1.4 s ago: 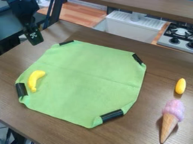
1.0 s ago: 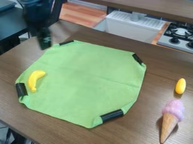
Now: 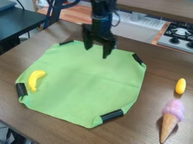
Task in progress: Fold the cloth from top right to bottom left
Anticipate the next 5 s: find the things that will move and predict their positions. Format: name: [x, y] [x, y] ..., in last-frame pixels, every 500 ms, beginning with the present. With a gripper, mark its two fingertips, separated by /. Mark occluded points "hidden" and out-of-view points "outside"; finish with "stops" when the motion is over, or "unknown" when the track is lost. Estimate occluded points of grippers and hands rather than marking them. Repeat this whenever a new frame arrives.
green cloth with black taped corners: [84, 82] [84, 82] [84, 82] [84, 82] [84, 82] [83, 82] [82, 83] [80, 84] [75, 86] [71, 87] [67, 87]
black robot gripper: [87, 49]/[105, 58] [99, 49]/[117, 55] [110, 50]/[130, 52] [120, 51]/[141, 51] [123, 59]/[143, 58] [130, 61]/[148, 61] [131, 63]/[139, 64] [119, 63]/[123, 64] [100, 63]/[103, 64] [81, 62]/[84, 63] [62, 61]/[65, 61]

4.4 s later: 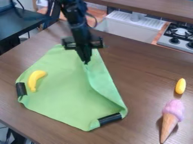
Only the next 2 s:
green cloth with black taped corners: [72, 87] [68, 87] [63, 86] [57, 85] [55, 86]
black robot gripper: [84, 63]/[87, 63] [66, 61]/[68, 61] [47, 66]/[50, 65] [31, 70]/[33, 69] [24, 69]/[26, 68]

